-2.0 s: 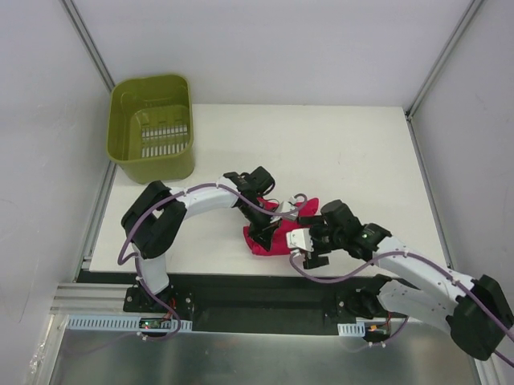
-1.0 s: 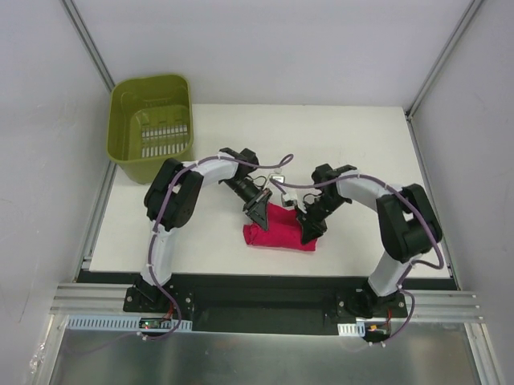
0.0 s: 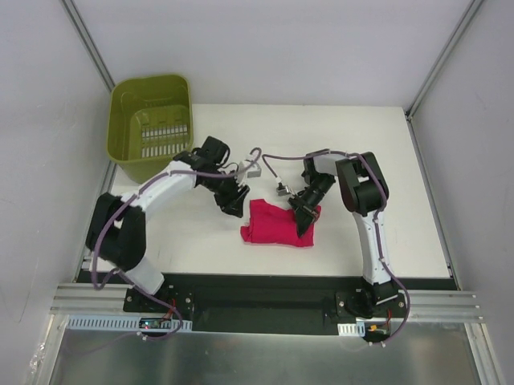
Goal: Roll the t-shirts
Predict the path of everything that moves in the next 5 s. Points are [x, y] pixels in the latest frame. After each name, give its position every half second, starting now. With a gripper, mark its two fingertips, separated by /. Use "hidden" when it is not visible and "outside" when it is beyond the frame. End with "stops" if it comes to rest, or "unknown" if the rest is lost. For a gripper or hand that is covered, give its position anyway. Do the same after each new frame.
red t-shirt: [280, 224] [280, 222] [280, 220] [280, 219] [278, 217] [277, 224] [274, 233] [273, 233] [273, 234] [278, 233] [283, 230]
robot's left gripper: [239, 207]/[243, 215] [267, 228]/[264, 244] [263, 223]/[260, 239] [262, 216]/[259, 236] [261, 220]/[261, 224] [262, 230]/[262, 232] [260, 238]/[259, 241] [258, 238]/[258, 240] [257, 235]/[257, 236] [262, 227]/[263, 227] [253, 209]/[255, 215]
robot's right gripper: [299, 237]/[300, 237] [296, 233]/[297, 233] [295, 231]/[296, 232] [294, 231]/[295, 231] [292, 218]/[297, 221] [326, 214]/[338, 190] [305, 245]/[304, 218] [290, 254]/[285, 228] [289, 242]/[289, 236] [296, 240]/[295, 237] [300, 237]/[300, 236]

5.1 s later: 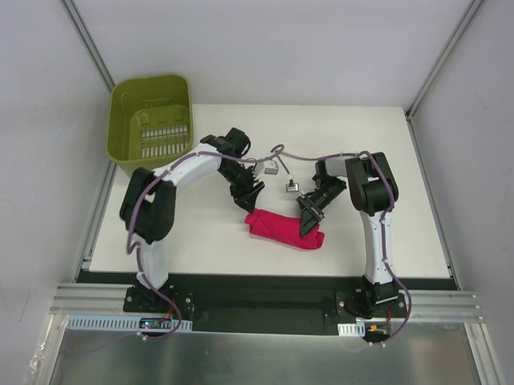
robot's left gripper: [252, 204]/[254, 212] [272, 218]/[268, 235] [277, 215]/[270, 232] [279, 220]/[275, 230] [282, 227]/[280, 235] [279, 229]/[278, 237] [279, 230]/[278, 238] [272, 231]/[272, 238] [272, 228]/[273, 240] [243, 182]/[257, 200] [215, 108]/[236, 134]
robot's right gripper: [301, 236]/[301, 236] [302, 230]/[303, 231] [301, 229]/[302, 230] [309, 208]/[312, 214] [346, 201]/[363, 182] [321, 242]/[326, 216] [311, 247]/[309, 221] [308, 241]/[305, 215] [307, 248]/[302, 229] [304, 242]/[301, 232] [303, 241]/[300, 232]

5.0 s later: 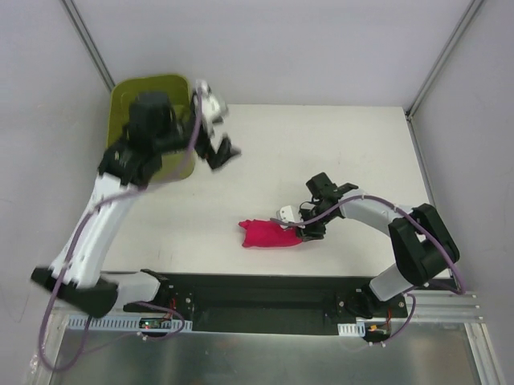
red t-shirt: [277, 233] [277, 233] [277, 233] [278, 232] [280, 229] [282, 228] [285, 229] [280, 210] [270, 176] [214, 107] [152, 93]
robot's left gripper: [220, 121]/[239, 150] [256, 222]/[255, 253] [274, 211]/[274, 241] [281, 213]/[281, 242] [276, 219]/[278, 247] [279, 220]/[278, 248] [284, 226]/[284, 236] [285, 228]/[285, 233] [269, 179]/[270, 184] [195, 76]/[200, 80] [146, 93]/[151, 95]
robot's right gripper: [303, 241]/[300, 232] [302, 241]/[300, 231] [302, 240]/[300, 231] [303, 240]/[301, 231] [302, 239]/[301, 231] [302, 239]/[301, 230] [304, 243]/[302, 228] [316, 196]/[322, 175] [354, 179]/[374, 168] [347, 183]/[368, 181] [342, 185]/[362, 186]

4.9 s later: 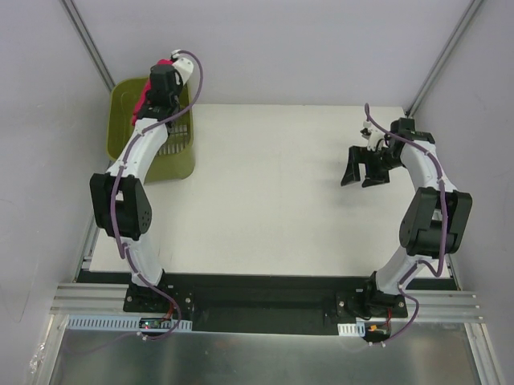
red t-shirt: [151, 91] [154, 104] [159, 139] [155, 144] [153, 151] [153, 160] [153, 167] [153, 167] [153, 167] [152, 169] [151, 175]
green plastic basket: [151, 128] [151, 128] [151, 128] [151, 128] [152, 131] [151, 138] [152, 144] stops
robot's left gripper: [153, 90]/[158, 92] [145, 103]/[150, 105] [155, 136]/[158, 140] [153, 140]/[155, 145] [153, 151]/[154, 156] [153, 146]/[155, 169] [154, 145]/[155, 173] [149, 121]/[155, 139] [159, 138]/[160, 138] [167, 171]/[167, 171] [156, 169]/[159, 169]
robot's right gripper: [342, 184]/[362, 185] [337, 194]/[357, 192] [339, 201]/[359, 196] [342, 214]/[360, 205] [340, 220]/[357, 209] [340, 217]/[356, 206] [339, 216]/[354, 204] [337, 215]/[351, 204] [336, 211]/[350, 200] [334, 210]/[349, 200] [333, 207]/[347, 197]

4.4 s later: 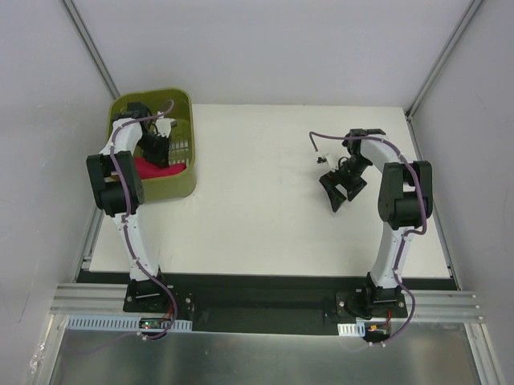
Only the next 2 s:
red t-shirt: [152, 168] [151, 174] [150, 180] stops
robot's left gripper: [167, 169]/[168, 169] [159, 171]/[161, 172] [145, 171]/[147, 171] [141, 167]/[145, 167] [182, 110]/[204, 122]
robot's right gripper: [335, 211]/[349, 200] [333, 208]/[347, 198] [333, 208]/[347, 197] [332, 207]/[346, 197] [330, 173]/[349, 163]

